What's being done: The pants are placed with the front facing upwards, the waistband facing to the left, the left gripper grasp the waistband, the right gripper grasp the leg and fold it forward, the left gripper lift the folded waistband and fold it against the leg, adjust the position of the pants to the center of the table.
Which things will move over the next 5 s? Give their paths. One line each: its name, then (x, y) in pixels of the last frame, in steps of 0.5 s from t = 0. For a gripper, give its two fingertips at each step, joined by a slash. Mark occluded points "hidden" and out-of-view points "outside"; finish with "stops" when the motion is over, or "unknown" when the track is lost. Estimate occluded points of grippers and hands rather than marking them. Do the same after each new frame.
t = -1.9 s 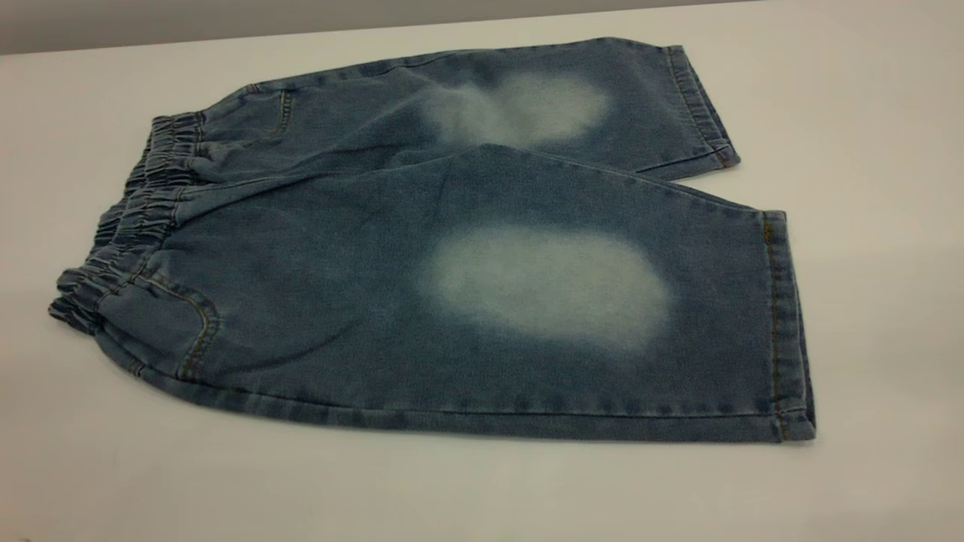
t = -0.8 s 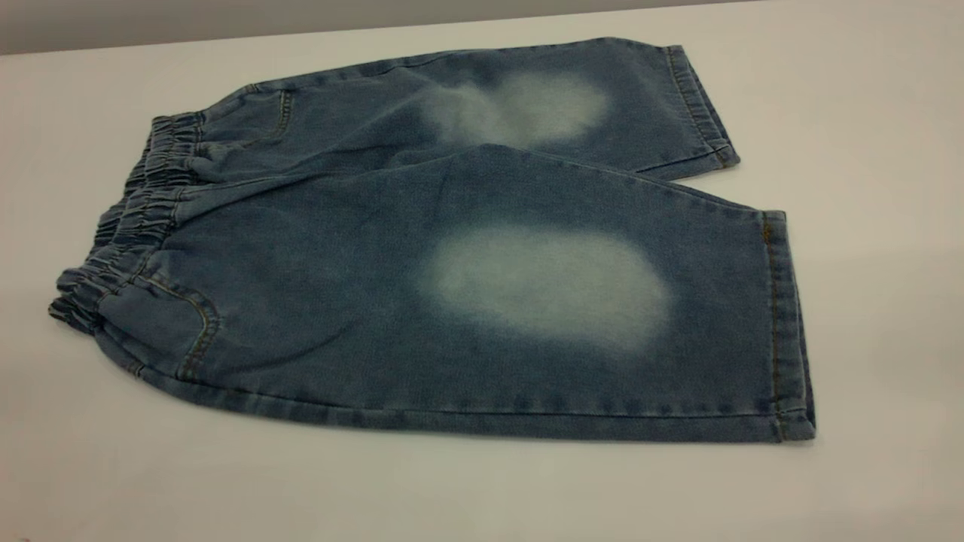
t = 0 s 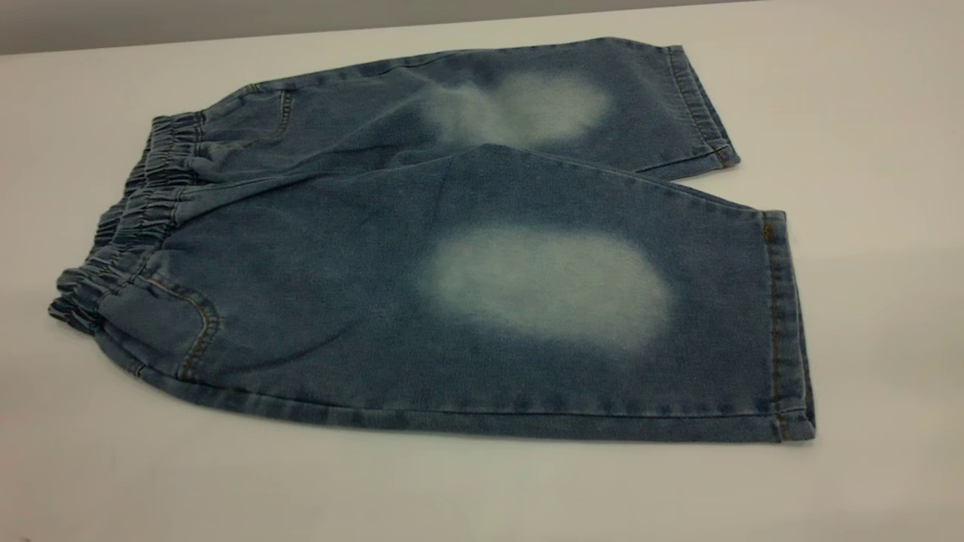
left gripper: outside outside outside outside outside outside (22, 245)/(5, 304) (51, 260)/(16, 317) (80, 274)/(27, 331) (86, 268)/(36, 325) (101, 256)/(56, 316)

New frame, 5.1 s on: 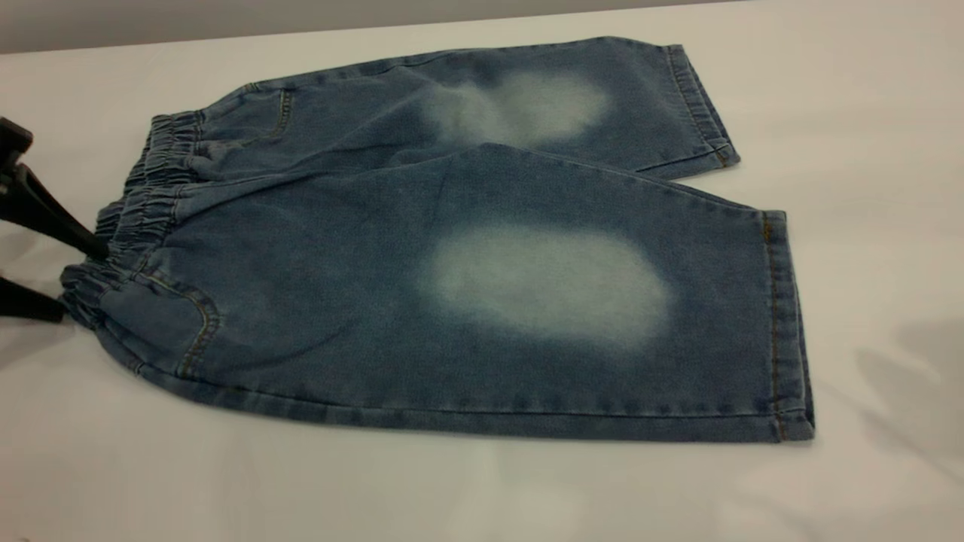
left gripper: (105, 253)/(62, 313) (112, 277)/(65, 331) (119, 282)/(90, 320) (100, 275)/(85, 294) (98, 248)/(85, 264) (120, 230)/(106, 246) (127, 223)/(111, 240) (127, 222)/(111, 239) (127, 221)/(111, 238) (124, 218)/(109, 234) (117, 204)/(102, 222)
right gripper: outside outside outside outside (868, 247)/(939, 288) (841, 356)/(913, 395) (807, 399)/(875, 439) (770, 415)/(833, 460) (734, 416)/(791, 466) (717, 375)/(762, 419) (731, 367)/(754, 381)

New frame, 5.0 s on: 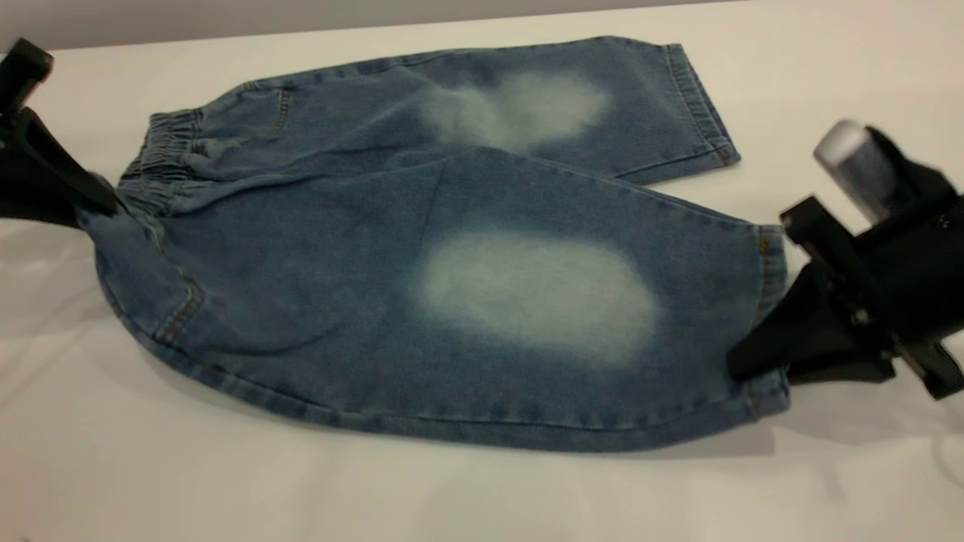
blue denim pants: (449, 250) (459, 253) (480, 304) (462, 230) (402, 163) (360, 137) (332, 125) (320, 120) (341, 129) (383, 147) (381, 152)
left gripper: (116, 203)/(101, 221) (99, 218)/(82, 234) (57, 303)/(41, 319) (64, 190)/(50, 210) (49, 70)/(36, 89) (49, 73)/(36, 91) (45, 86)/(32, 105) (30, 53)/(16, 76) (35, 42)/(16, 84) (43, 34)/(15, 102) (44, 45)/(13, 112)
right gripper: (732, 366)/(753, 378) (802, 311)/(826, 324) (892, 300)/(916, 315) (851, 109)/(875, 121) (741, 14)/(762, 17) outside outside (581, 0)/(618, 5) (587, 6)/(621, 10) (597, 15)/(627, 18) (578, 0)/(619, 15)

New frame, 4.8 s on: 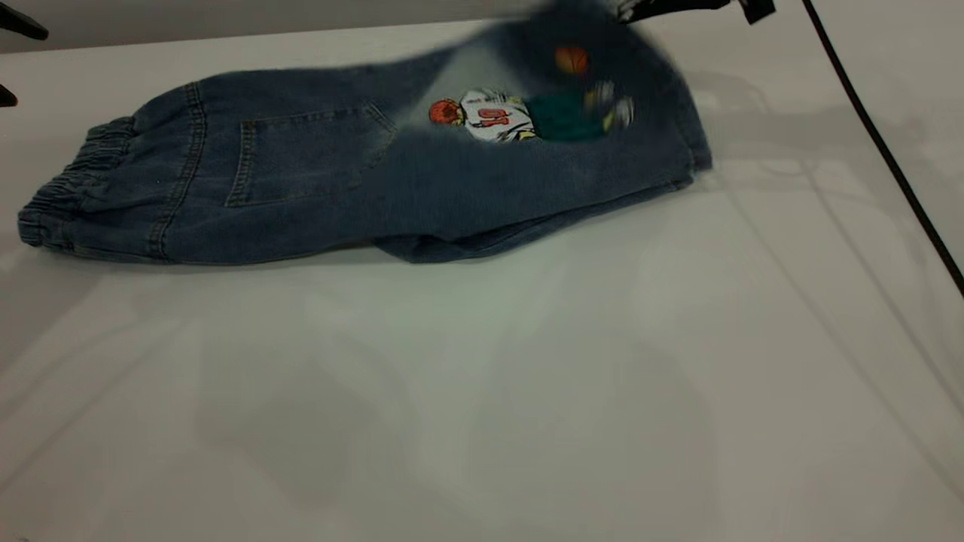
left gripper: (47, 35)/(15, 102) (38, 67)/(10, 133) (30, 99)/(5, 164) (21, 131)/(0, 194) (35, 177)/(5, 239) (11, 191)/(0, 255) (29, 191)/(6, 252) (48, 192)/(23, 255) (53, 179)/(30, 261) (66, 183)/(48, 266) (75, 170)/(60, 249)

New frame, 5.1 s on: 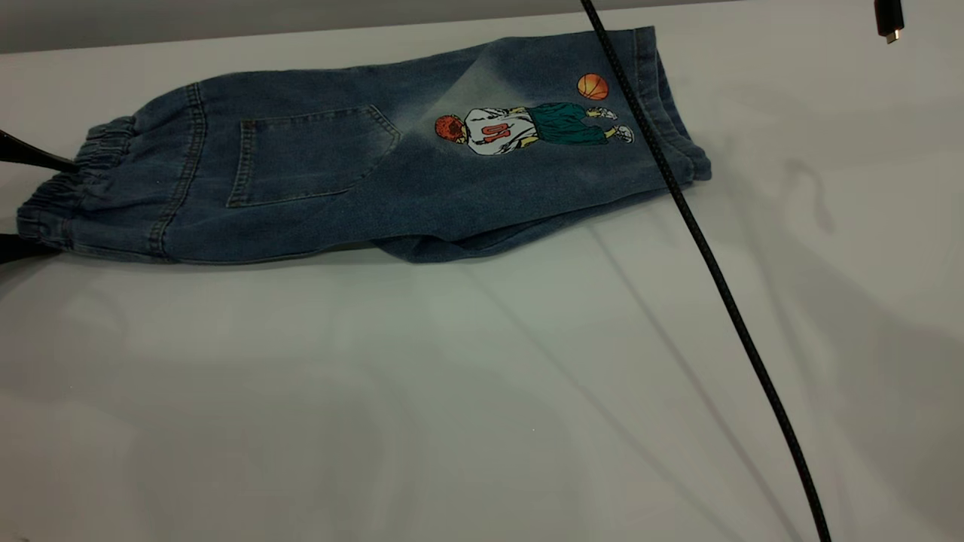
blue denim pants: (381, 152) (393, 152) (388, 153) (335, 162) (310, 155) (300, 152) (303, 153) (271, 184) (275, 190) (330, 192) (355, 209)
left gripper: (77, 167)/(63, 245) (85, 194)/(72, 231) (66, 158)/(52, 178) outside outside outside outside outside outside outside (376, 50)/(361, 62)
right gripper: outside outside (212, 3)/(301, 63) (180, 100)/(273, 142) (92, 166)/(197, 199) (214, 136)/(300, 164) (255, 183)/(334, 196) (168, 223)/(256, 235) (252, 98)/(327, 122) outside outside

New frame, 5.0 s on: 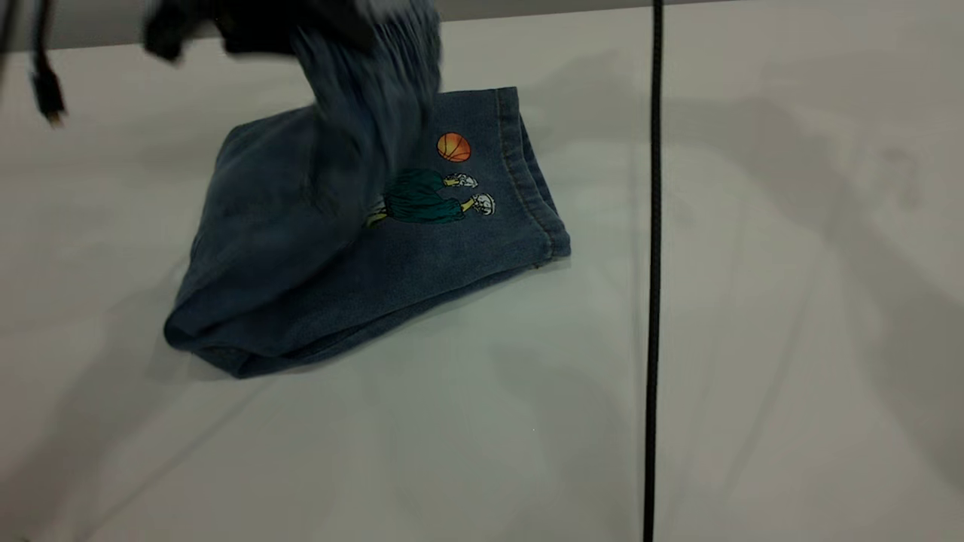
blue denim pants: (354, 208) (361, 222) (361, 223) (360, 224) (360, 224) (360, 224) (360, 224) (366, 229) (391, 235) (425, 227) (452, 211)
left gripper: (374, 42)/(359, 54) (404, 145)/(389, 153) (414, 142)/(369, 167) outside outside outside outside outside outside outside outside
right gripper: outside outside outside outside outside (270, 114)/(351, 96) (288, 221)/(351, 170) (314, 254)/(371, 202) (351, 277)/(414, 228) (383, 265)/(456, 228) (405, 241)/(484, 221)

